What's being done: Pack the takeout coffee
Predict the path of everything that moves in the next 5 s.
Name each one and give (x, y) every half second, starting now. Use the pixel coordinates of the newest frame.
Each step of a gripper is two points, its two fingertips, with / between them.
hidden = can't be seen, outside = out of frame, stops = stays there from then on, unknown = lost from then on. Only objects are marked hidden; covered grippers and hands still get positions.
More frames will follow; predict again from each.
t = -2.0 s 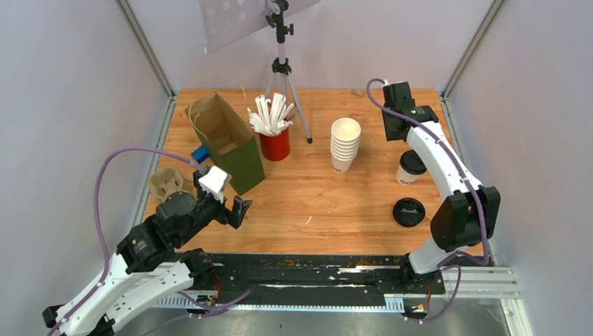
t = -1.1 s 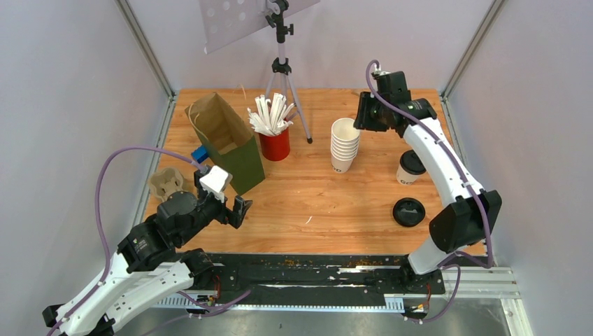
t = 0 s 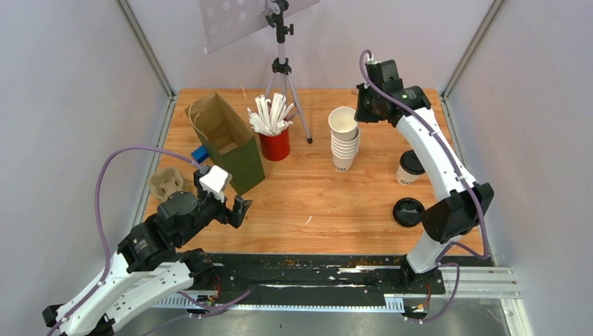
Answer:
white paper cup: (344, 125) (345, 127) (332, 200) (324, 217) stops
robot's left gripper: (227, 184)/(251, 200) (227, 184)/(251, 200) (230, 186)/(254, 201) (240, 191)/(263, 206) (240, 192)/(262, 206) (237, 191)/(260, 206) stops
robot's right gripper: (357, 117)/(359, 118) (360, 118)/(362, 118) (343, 192)/(345, 191) (335, 209)/(336, 208) (344, 207)/(353, 205) (381, 205)/(390, 207) (395, 202)/(400, 204) stops

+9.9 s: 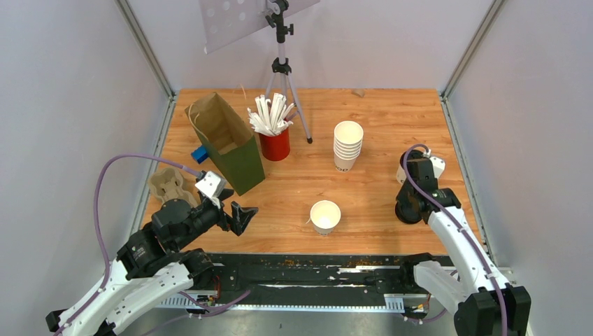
black cup lid: (409, 212) (409, 212) (409, 212) (409, 212) (409, 212) (409, 210) (409, 208) (401, 204) (374, 192) (355, 192) (347, 194)
robot's left gripper: (235, 191)/(257, 207) (235, 191)/(257, 207) (235, 191)/(257, 207) (236, 191)/(258, 207) (236, 191)/(258, 207) (236, 191)/(258, 207) (236, 191)/(258, 207) (236, 190)/(258, 206) (270, 177)/(287, 200) (315, 177)/(327, 207) (335, 181)/(342, 214)
robot's right gripper: (404, 197)/(405, 197) (398, 200)/(403, 203) (398, 199)/(402, 200) (398, 198)/(402, 199) (398, 198)/(402, 199) (400, 198)/(401, 199) (403, 195)/(404, 195) (399, 186)/(400, 187) (373, 181)/(374, 182) (353, 183)/(353, 183) (348, 185)/(348, 186)

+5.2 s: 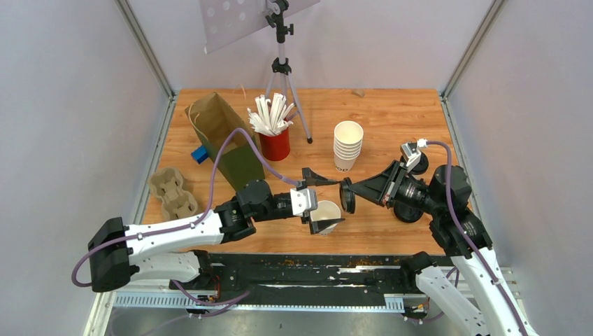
black cup lid: (347, 195) (346, 195) (345, 196) (341, 197) (333, 196) (328, 200) (326, 207) (324, 212) stops
robot's left gripper: (339, 184)/(344, 217) (338, 181)/(345, 214) (340, 180)/(347, 212) (339, 183)/(345, 212) (323, 181)/(333, 206) (319, 184)/(333, 206) (315, 194)/(330, 215) (319, 197)/(334, 218) (319, 199)/(334, 221) (320, 201)/(335, 223) (322, 192)/(339, 215)
robot's right gripper: (348, 186)/(348, 186) (348, 186)/(348, 186) (347, 187)/(347, 187) (347, 187)/(347, 188) (351, 182)/(364, 191) (361, 189)/(381, 197) (368, 191)/(390, 198) (369, 191)/(392, 198) (371, 192)/(394, 199) (371, 192)/(394, 198) (365, 198)/(387, 204)

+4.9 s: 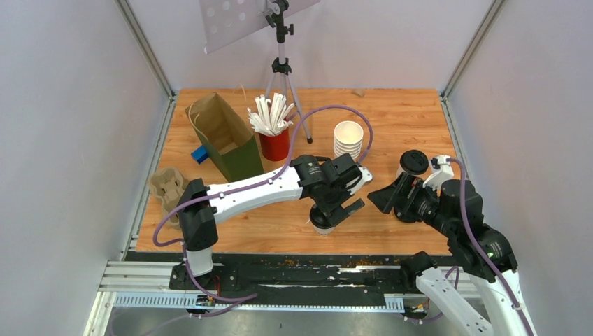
robot's left gripper: (322, 199)/(338, 221) (300, 182)/(322, 198) (305, 193)/(320, 202) (312, 201)/(320, 207) (314, 202)/(322, 208) stops
robot's right gripper: (368, 194)/(391, 200) (352, 209)/(369, 212) (337, 210)/(351, 213) (335, 210)/(345, 212) (336, 213)/(341, 214) (337, 214)/(340, 215) (337, 215)/(340, 216) (338, 215)/(341, 216) (340, 211)/(347, 212) (336, 223)/(348, 225) (330, 229)/(340, 233)

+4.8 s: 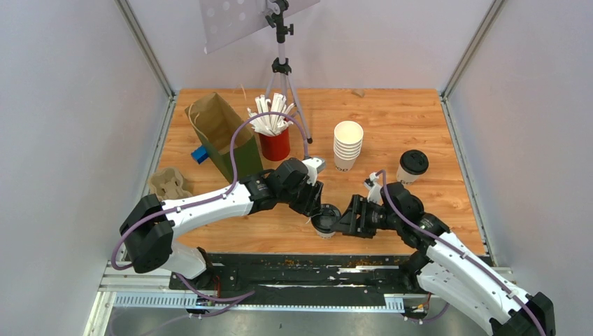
white paper cup: (325, 221) (325, 221) (324, 221) (324, 221) (330, 225) (330, 230) (327, 239) (334, 261) (326, 275) hidden (313, 270)
black cup lid: (325, 218) (325, 218) (324, 218) (324, 218) (327, 219) (324, 223) (323, 231) (335, 265) (328, 293) (323, 294) hidden
robot's left gripper: (312, 207)/(321, 212) (312, 207)/(321, 212) (312, 207)/(321, 212) (311, 207)/(320, 212) (312, 209)/(321, 214) (311, 211)/(320, 217) (319, 215)/(327, 221) (320, 220)/(329, 226) (313, 215)/(324, 223) (276, 174)/(300, 190) (231, 168)/(258, 182)
robot's right gripper: (331, 229)/(341, 232) (328, 226)/(338, 230) (330, 225)/(336, 228) (330, 226)/(334, 228) (335, 219)/(342, 221) (339, 216)/(346, 217) (340, 221)/(350, 223) (335, 233)/(348, 232) (332, 251)/(347, 244) (318, 284)/(321, 257) (317, 299)/(312, 273)

